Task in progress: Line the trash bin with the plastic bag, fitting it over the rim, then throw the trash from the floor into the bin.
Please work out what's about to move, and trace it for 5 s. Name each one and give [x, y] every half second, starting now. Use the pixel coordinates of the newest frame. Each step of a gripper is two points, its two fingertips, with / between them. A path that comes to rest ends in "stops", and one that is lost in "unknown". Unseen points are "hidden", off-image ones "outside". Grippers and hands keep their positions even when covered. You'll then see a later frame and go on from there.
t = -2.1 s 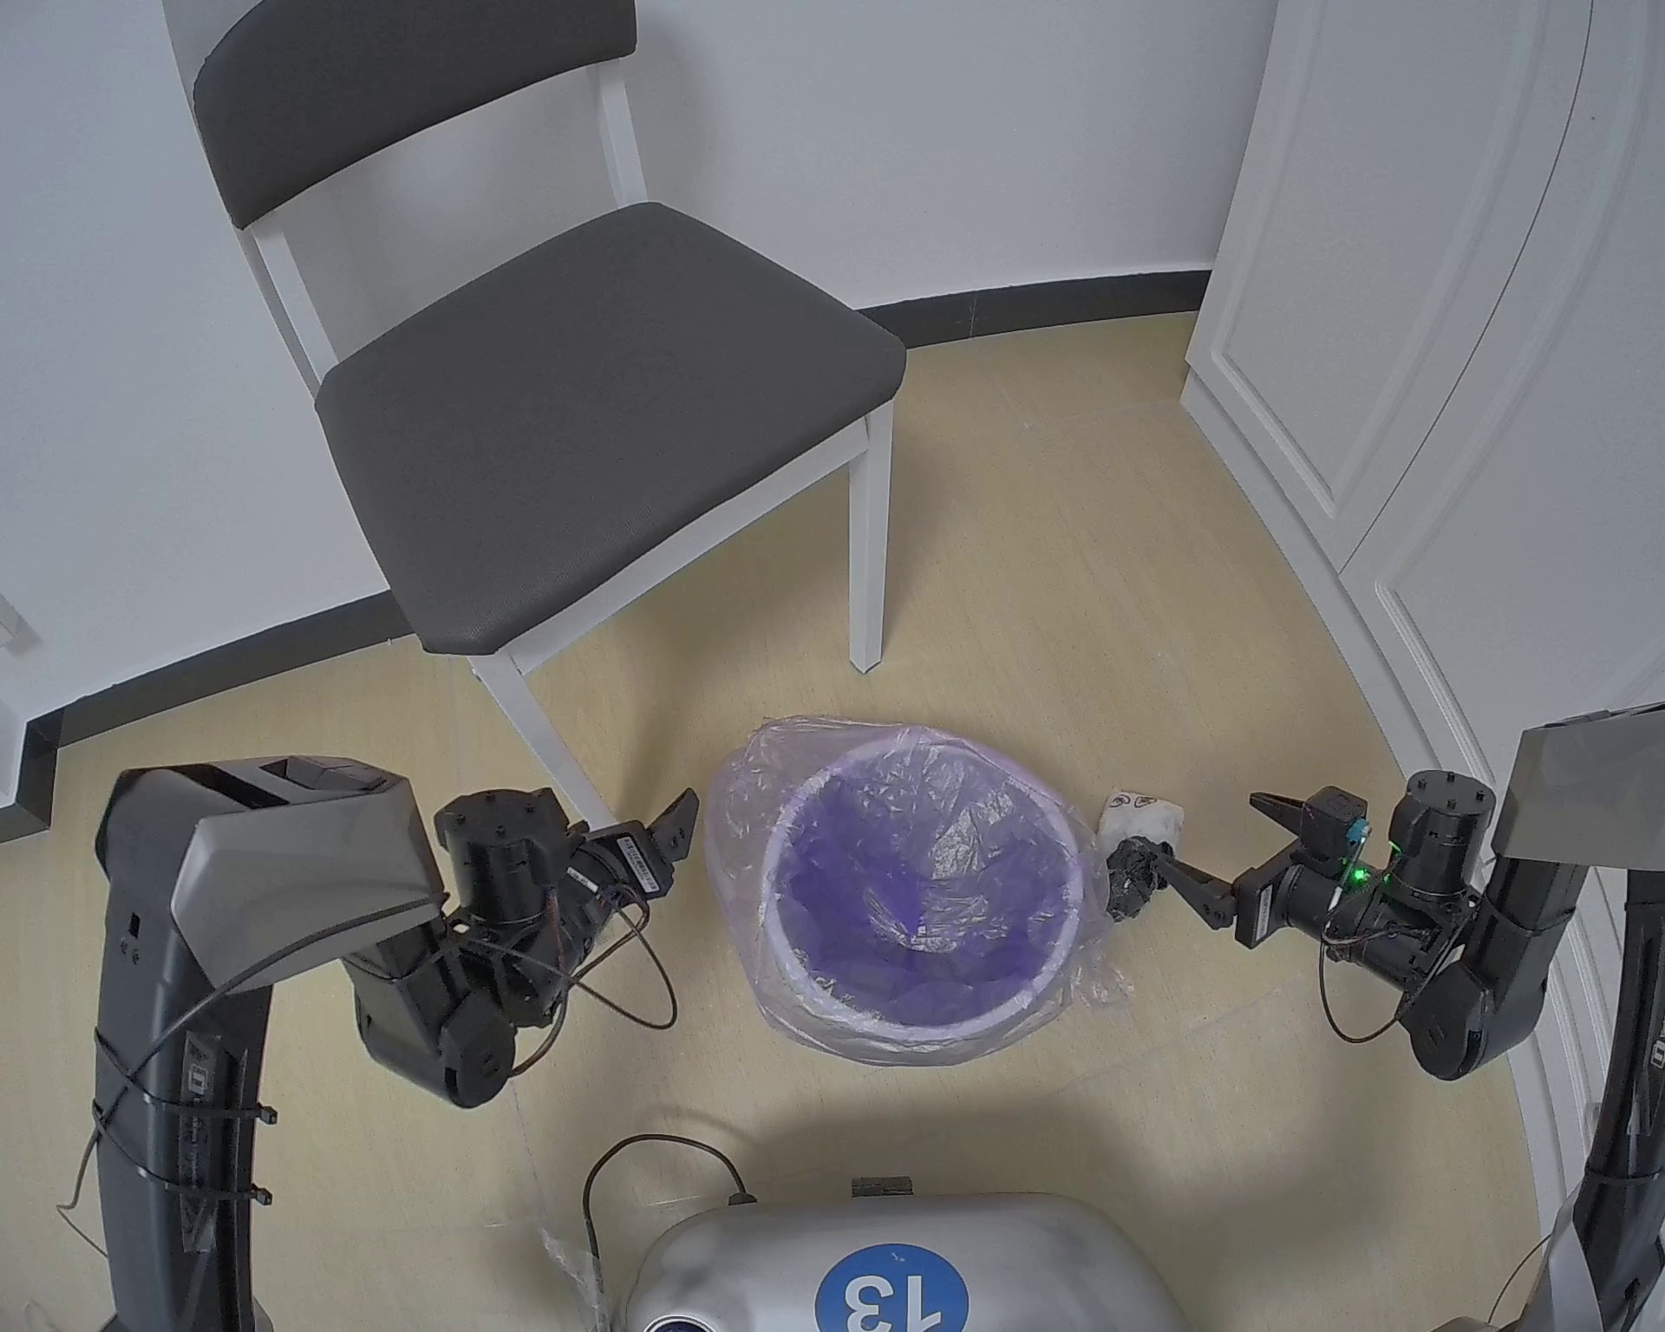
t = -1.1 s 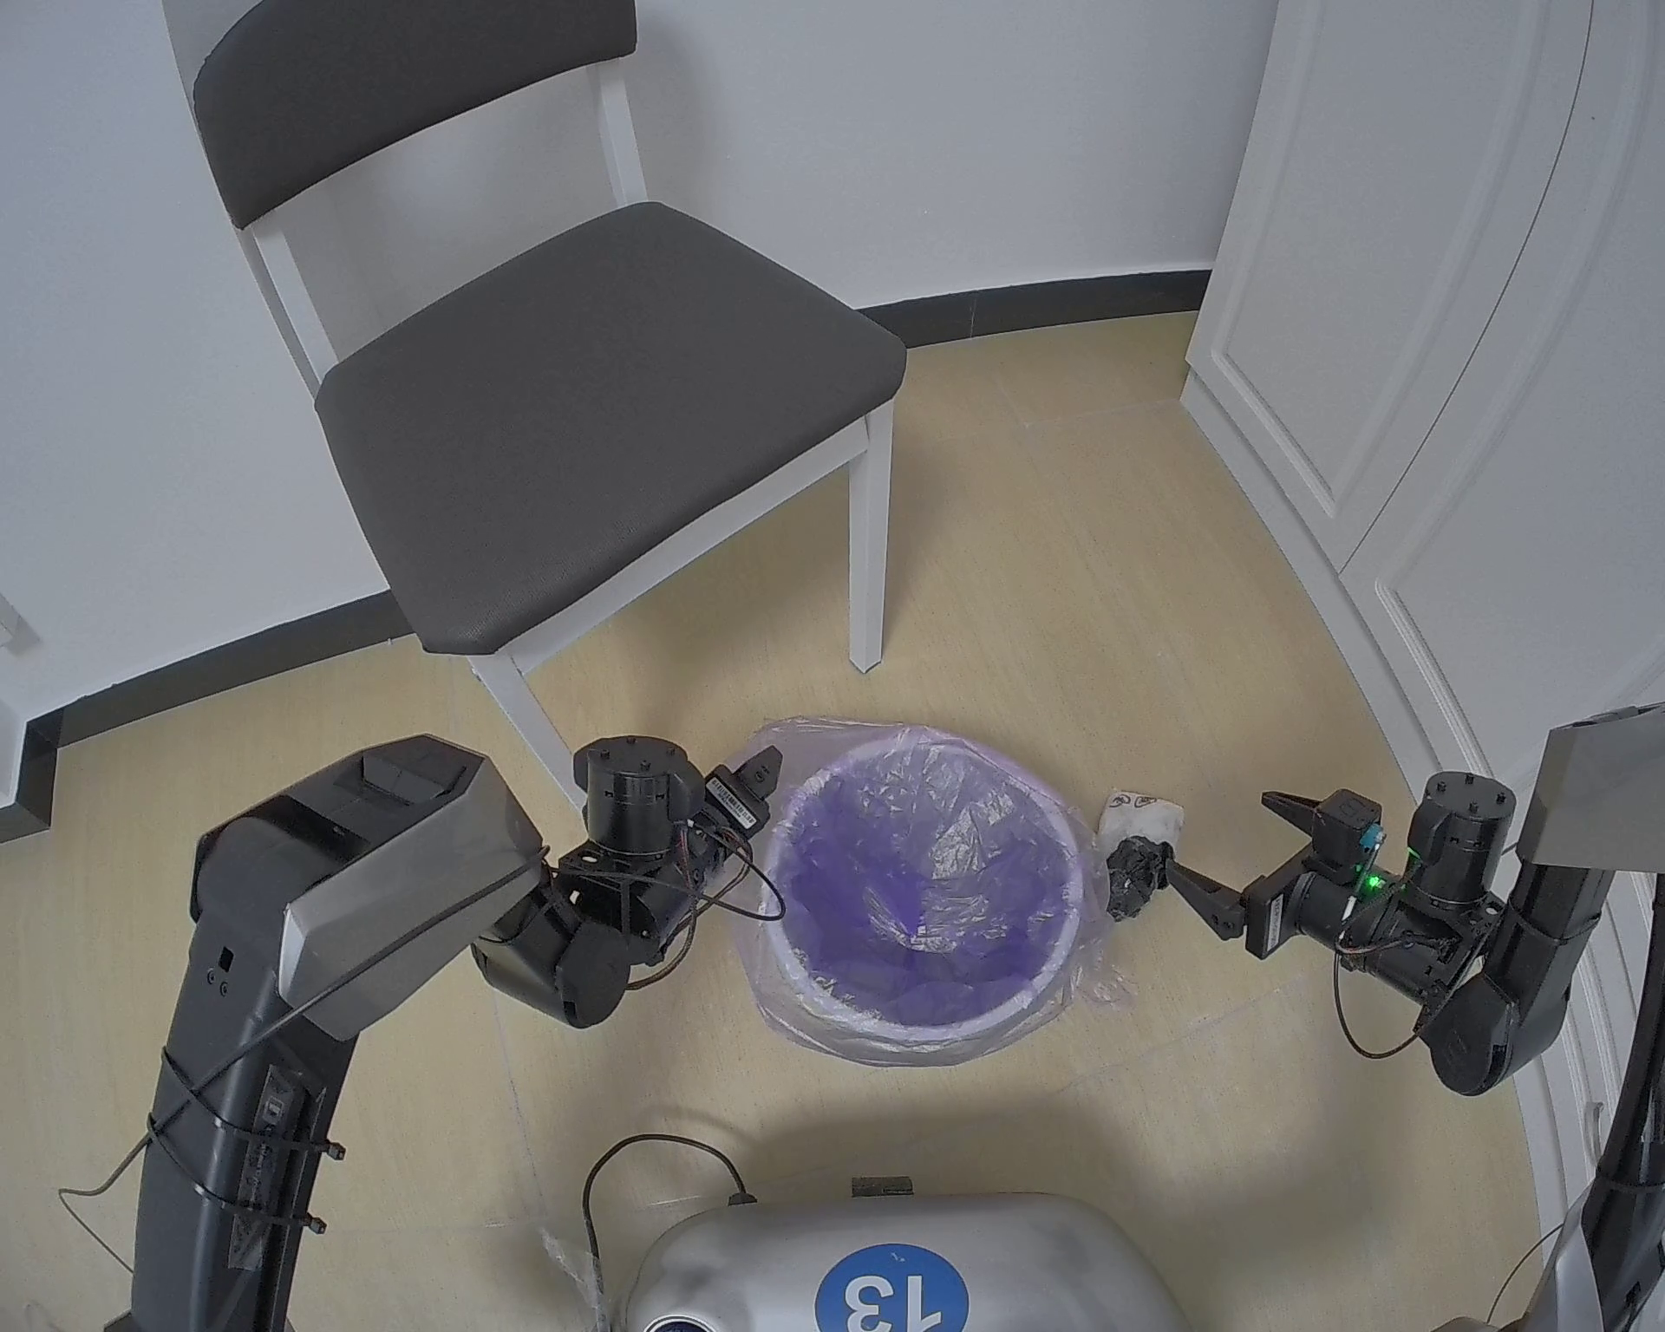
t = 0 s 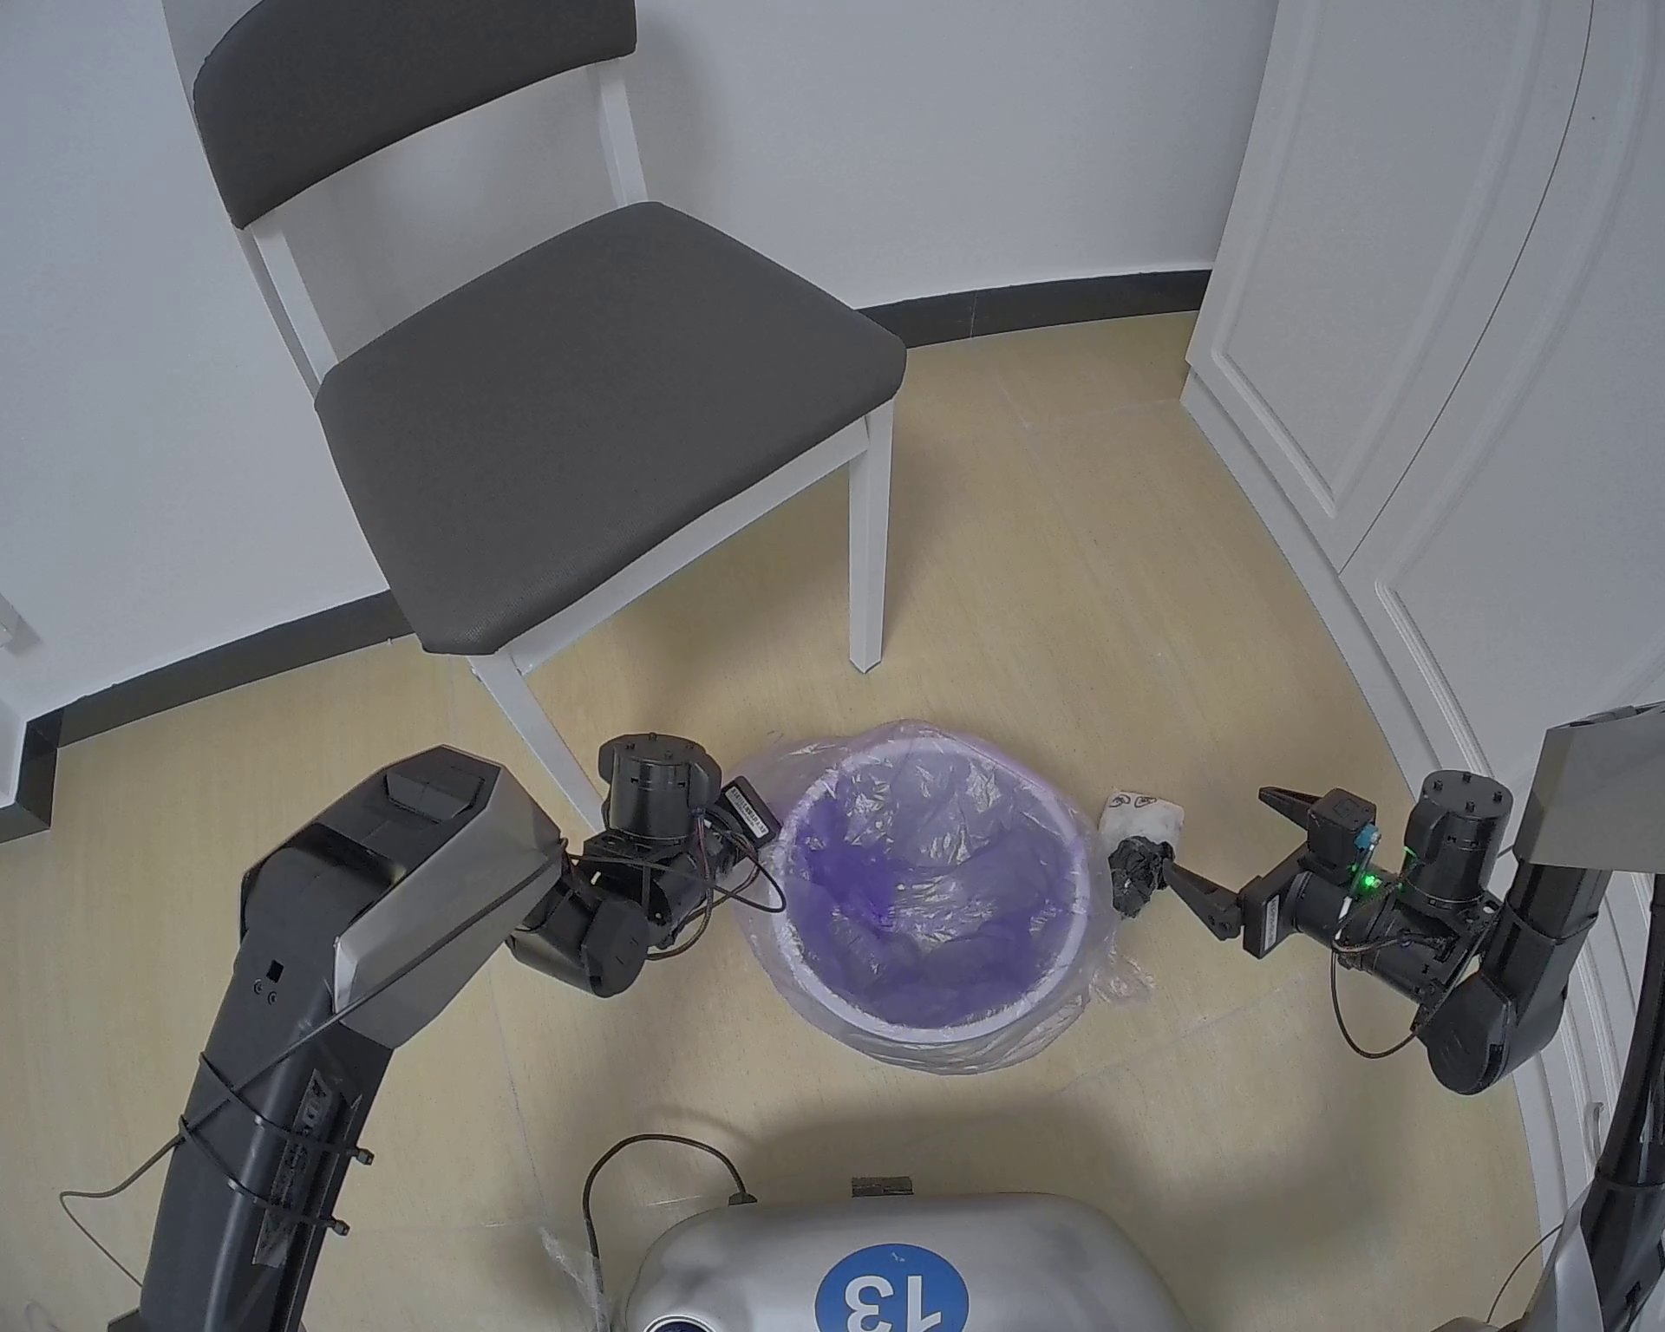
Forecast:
robot's left gripper: [748, 813]/[752, 810] [674, 831]/[757, 775] [593, 866]/[692, 828] [602, 928]/[722, 937] [628, 869]/[755, 885] [565, 889]/[702, 926] [582, 874]/[724, 912] [596, 877]/[741, 917] [601, 884]/[746, 924] [612, 896]/[756, 936] [622, 911]/[765, 952]
robot's right gripper: [1167, 865]/[1259, 799] [1155, 859]/[1252, 796] [1149, 861]/[1250, 797] [1183, 878]/[1275, 816] [1216, 842]/[1311, 786] [1295, 734]/[1395, 703] [1239, 762]/[1334, 755] [1145, 753]/[1226, 793] [1135, 822]/[1213, 857] [1128, 839]/[1206, 869] [1114, 847]/[1193, 875]

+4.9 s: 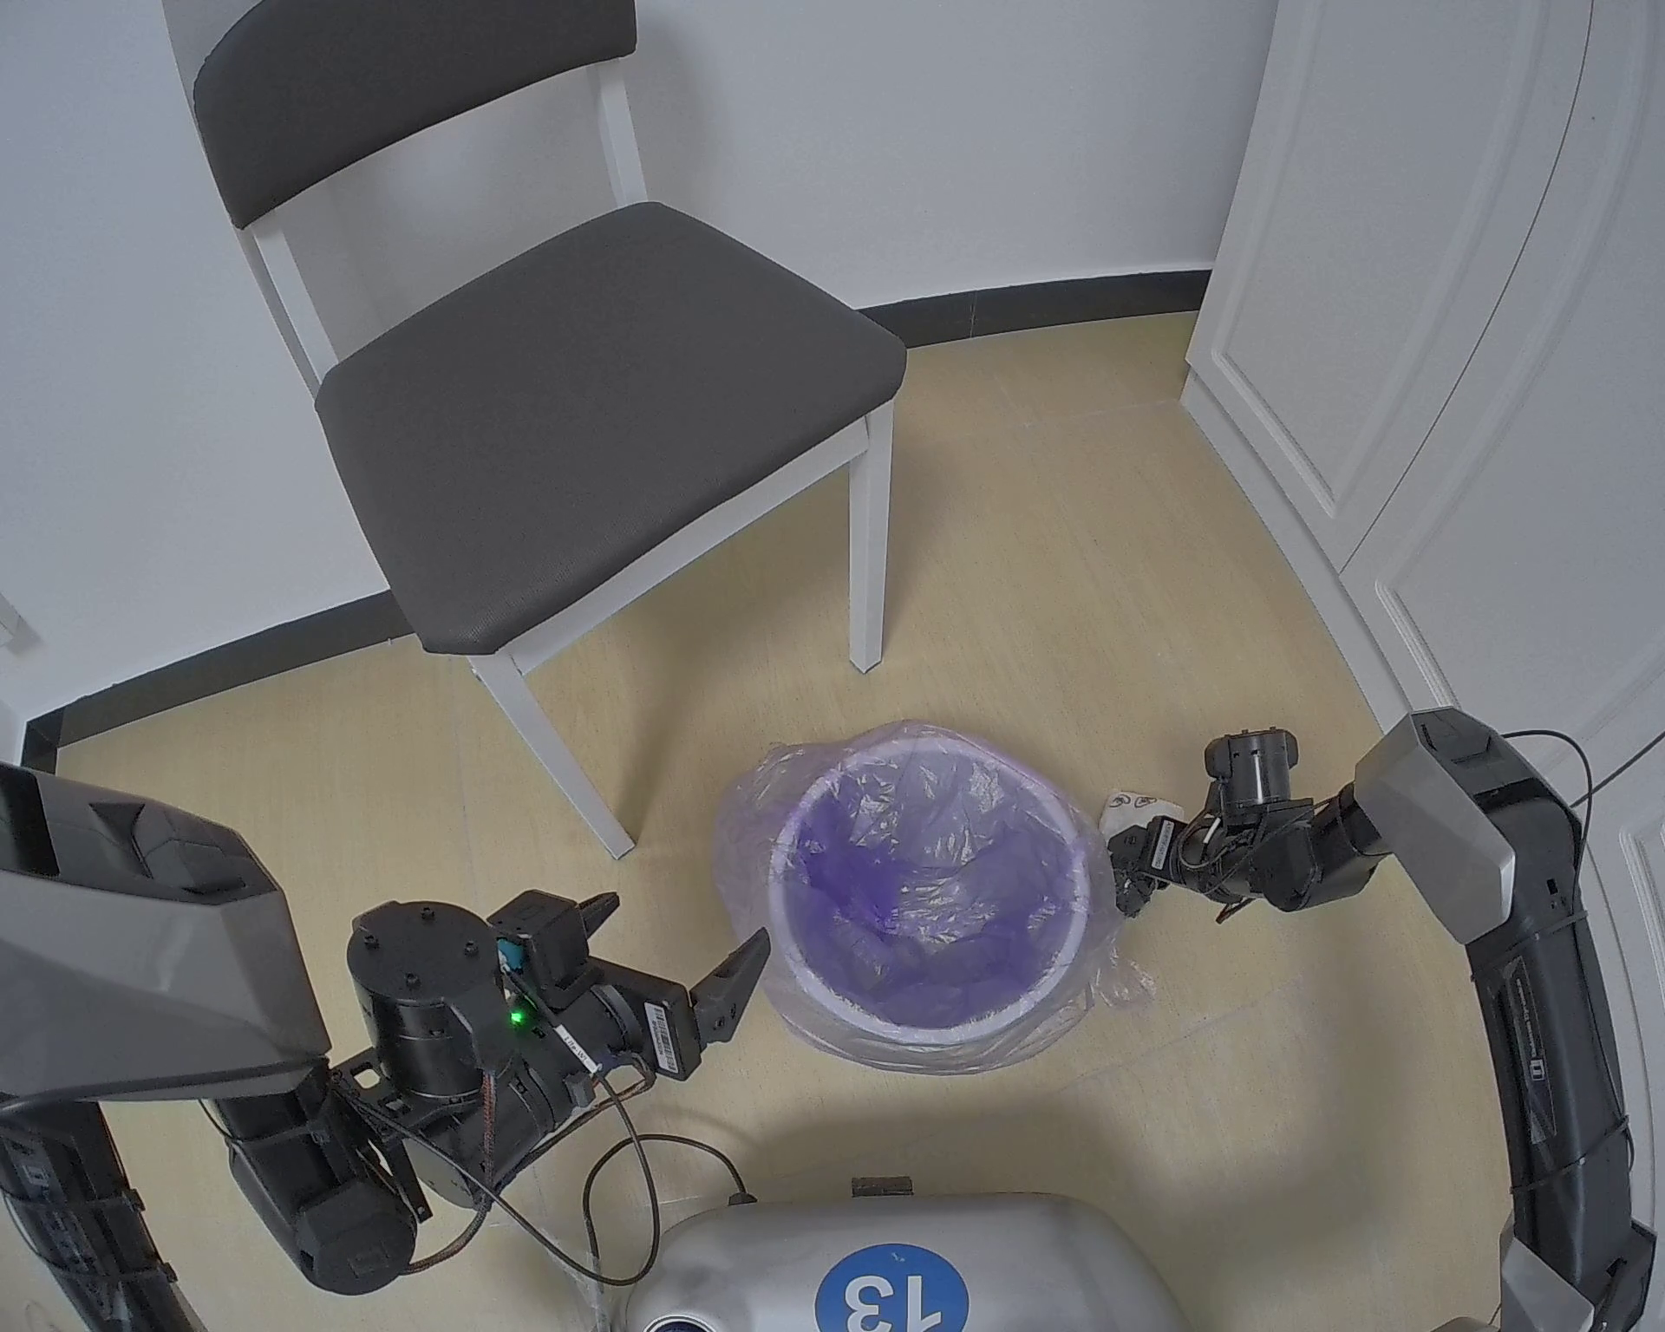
crumpled black and white trash: [1140, 853] [1140, 853] [1145, 858] [1150, 862] [1174, 826] [1203, 705] [1125, 644] [989, 721] [912, 840] [904, 864] [895, 888]
robot's left gripper: [622, 909]/[765, 950] [624, 913]/[767, 954] [632, 919]/[776, 960] [636, 925]/[780, 968] [642, 920]/[792, 963] [632, 891]/[789, 935] [630, 876]/[790, 921] [621, 856]/[784, 899] [609, 838]/[774, 879] stops
robot's right gripper: [1114, 843]/[1193, 872] [1112, 863]/[1192, 891] [1153, 880]/[1158, 881] [1164, 874]/[1169, 876] [1198, 841]/[1203, 843] [1278, 677]/[1285, 679] [1188, 606]/[1196, 606] [1038, 740]/[1047, 735] [968, 882]/[976, 877] [956, 874]/[963, 870] [941, 926]/[948, 922]

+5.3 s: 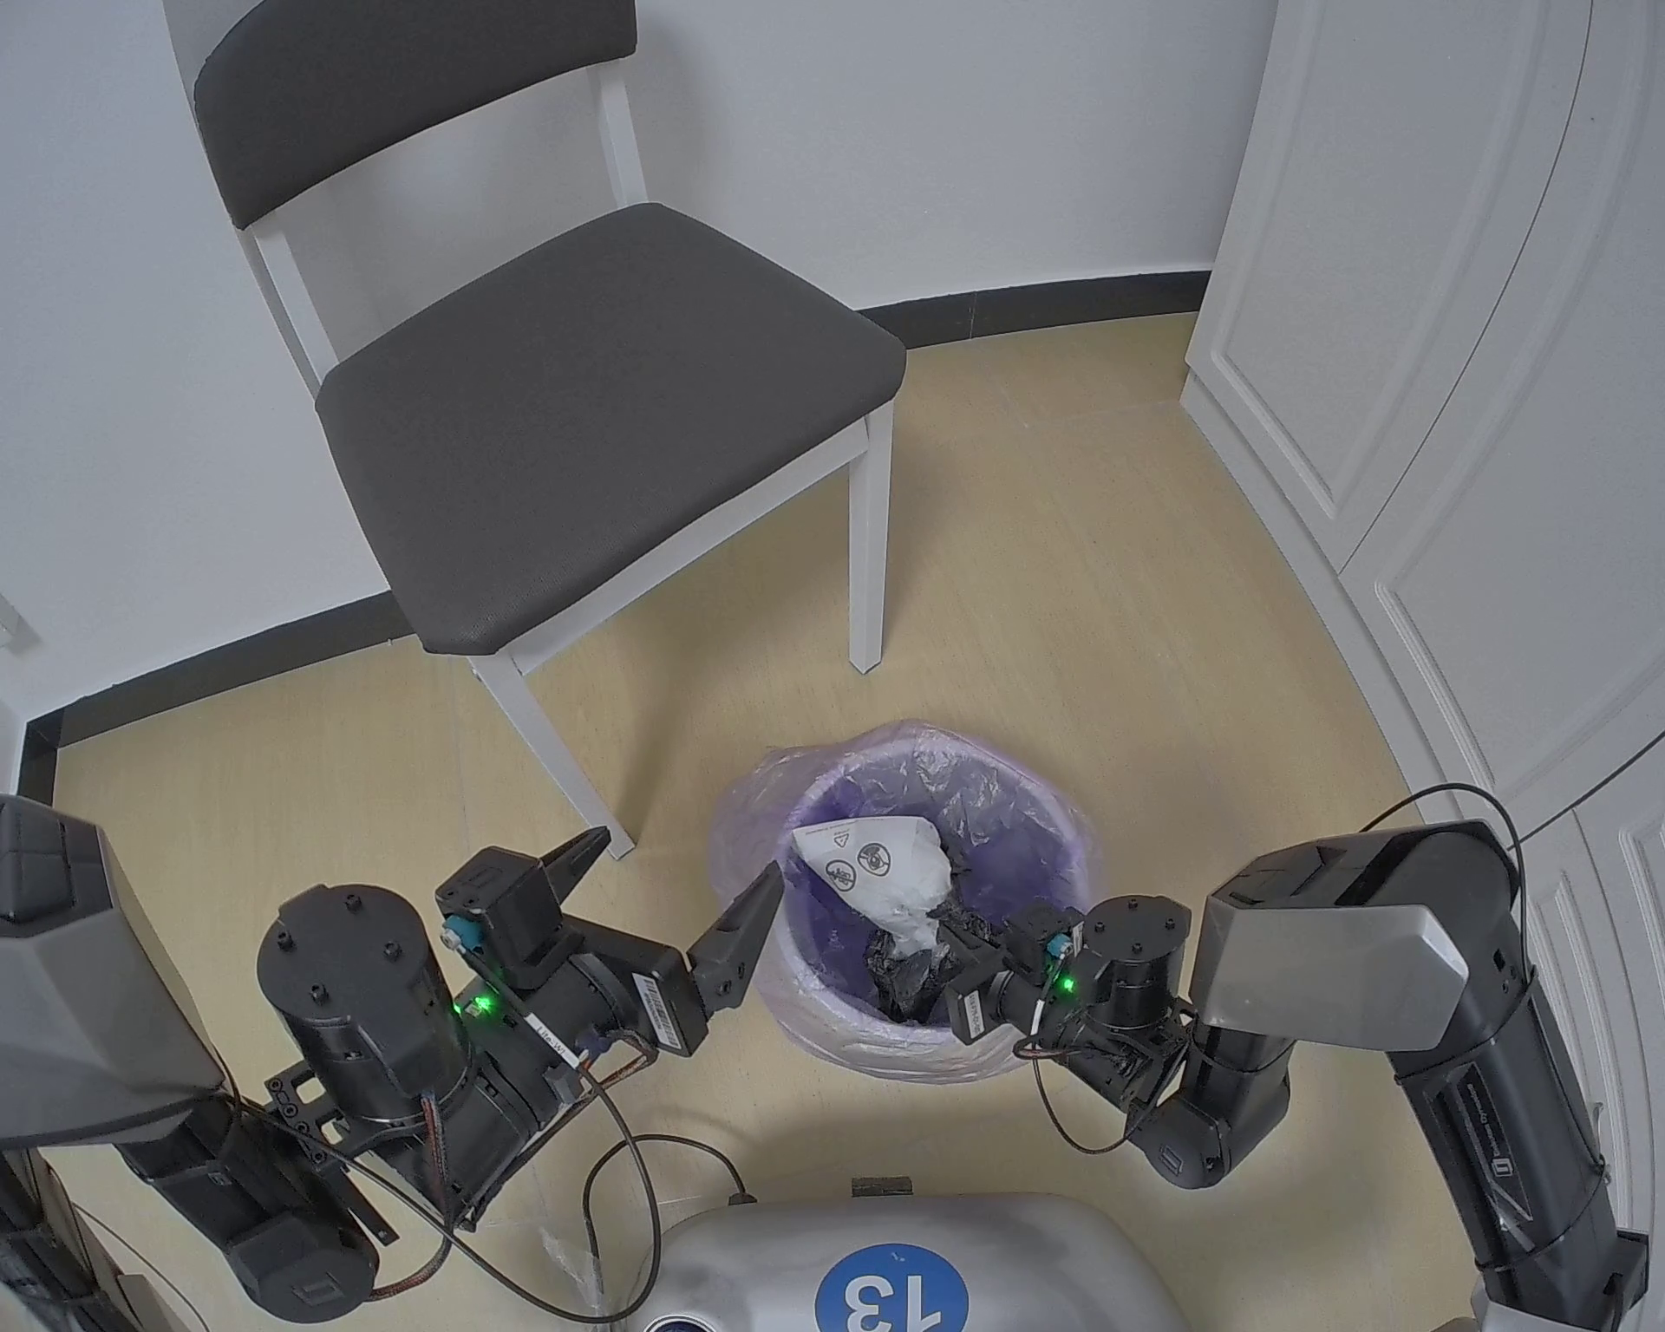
crumpled black and white trash: [890, 903] [903, 840] [921, 848] [953, 918] stops
robot's left gripper: [613, 843]/[778, 886] [617, 850]/[782, 893] [621, 858]/[785, 903] [622, 860]/[786, 906] [624, 866]/[788, 912] [629, 872]/[791, 918] [632, 876]/[794, 922] [634, 880]/[795, 926] [641, 888]/[795, 925] [617, 844]/[751, 853] [648, 806]/[754, 789]
robot's right gripper: [943, 917]/[949, 913] [961, 852]/[968, 849] [958, 854]/[980, 846] [919, 862]/[1024, 821] [1085, 901]/[1175, 831] [1097, 1024]/[1162, 923] [1070, 992]/[1103, 949] [1078, 978]/[1081, 974] [1068, 980]/[1071, 977] [1047, 967]/[1116, 900] [1090, 954]/[1165, 888]

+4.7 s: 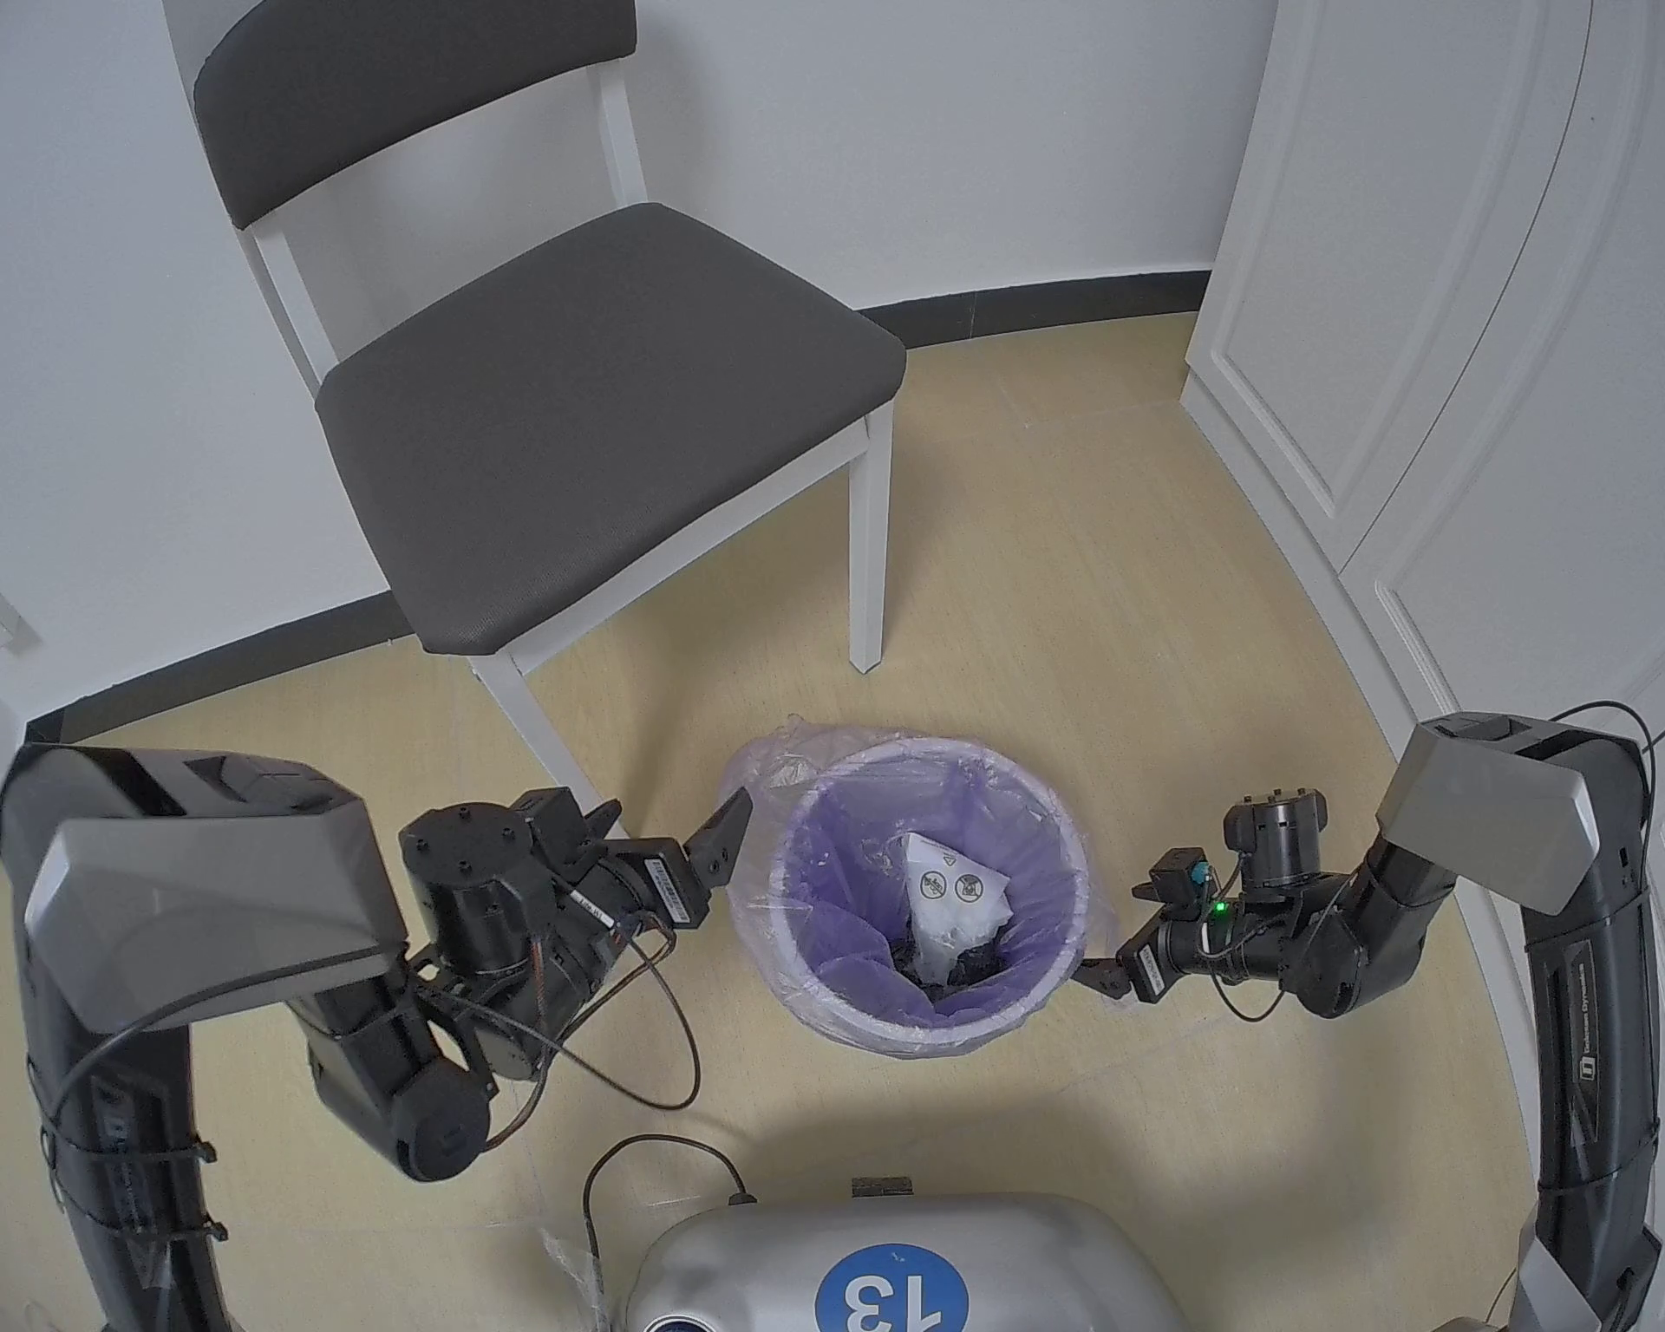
robot's left gripper: [625, 810]/[746, 802] [666, 805]/[765, 783] [703, 800]/[771, 785] [733, 806]/[738, 805] [744, 821]/[748, 820] [697, 834]/[779, 820] [635, 806]/[735, 800] [606, 808]/[715, 811] [608, 768]/[736, 779] [502, 640]/[649, 647] [339, 520]/[487, 512]
robot's right gripper: [1066, 960]/[1138, 893] [1093, 956]/[1170, 892] [1115, 935]/[1194, 872] [1134, 930]/[1213, 869] [1134, 931]/[1212, 869] [1135, 934]/[1213, 873] [1155, 931]/[1239, 867] [1174, 936]/[1260, 873] [1219, 912]/[1310, 868] [1310, 788]/[1407, 769] [1410, 664]/[1504, 659]

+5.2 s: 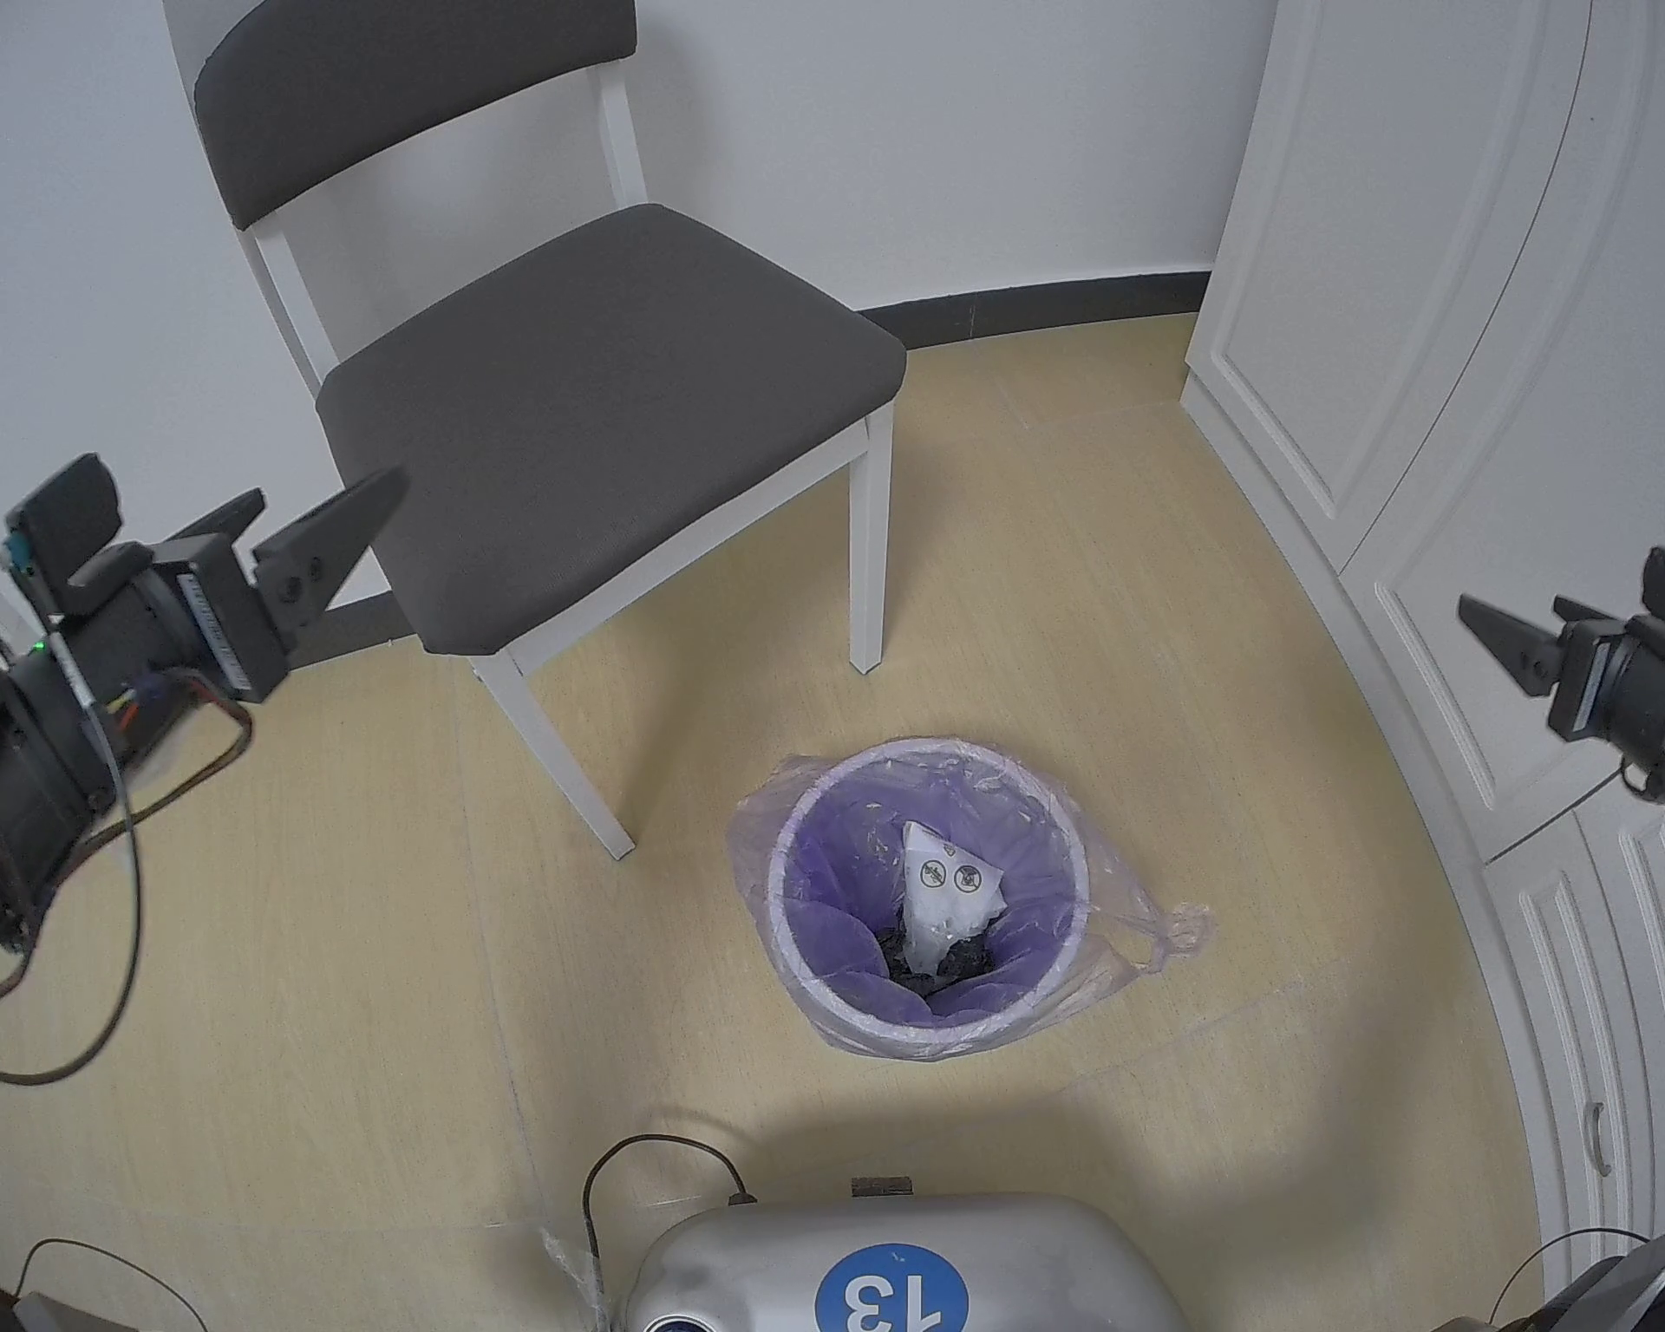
robot's left gripper: [239, 506]/[374, 489] outside/[32, 453] outside outside outside outside outside outside [61, 1099]/[166, 1145] [91, 1121]/[211, 1183] [89, 1118]/[209, 1180]
robot's right gripper: [1490, 584]/[1578, 590] outside outside outside outside outside outside outside outside [1573, 1114]/outside [1568, 1118]/[1656, 1060]

